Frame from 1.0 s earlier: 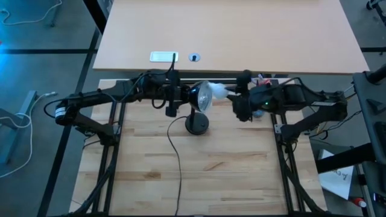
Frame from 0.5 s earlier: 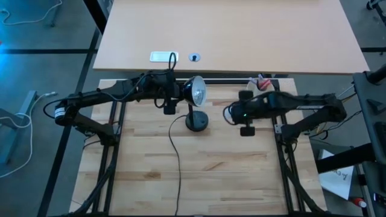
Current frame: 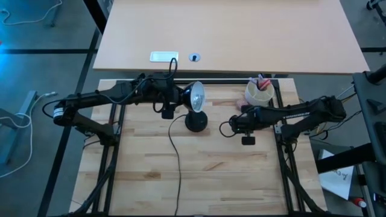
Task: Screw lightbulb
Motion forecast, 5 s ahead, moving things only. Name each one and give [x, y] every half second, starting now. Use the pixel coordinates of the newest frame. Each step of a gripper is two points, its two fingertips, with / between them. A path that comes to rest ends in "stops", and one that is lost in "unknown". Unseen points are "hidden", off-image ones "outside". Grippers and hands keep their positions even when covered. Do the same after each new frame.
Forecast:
robot's left gripper: [184, 91]/[184, 102] [181, 90]/[182, 106] [173, 86]/[175, 103] [159, 83]/[162, 101] [148, 89]/[151, 105] [150, 95]/[153, 108] [146, 100]/[147, 115] [155, 109]/[155, 124] [154, 113]/[155, 128] [154, 110]/[155, 125] [147, 111]/[147, 125]
robot's right gripper: [241, 127]/[241, 125] [240, 133]/[240, 129] [228, 117]/[229, 107] [208, 99]/[211, 84] [182, 101]/[183, 88] [183, 90]/[185, 80] [197, 114]/[196, 108] [210, 117]/[210, 116] [219, 120]/[219, 119] [234, 117]/[234, 117] [241, 119]/[241, 118]

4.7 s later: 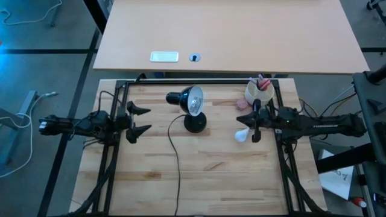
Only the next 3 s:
robot's left gripper: [151, 111]/[152, 125] [146, 109]/[146, 121] [152, 124]/[149, 140] [153, 123]/[150, 139] [155, 125]/[154, 141] [157, 128]/[155, 143] [158, 129]/[156, 144]
robot's right gripper: [235, 119]/[235, 118] [244, 120]/[244, 119] [242, 123]/[242, 122] [239, 124]/[239, 124] stops

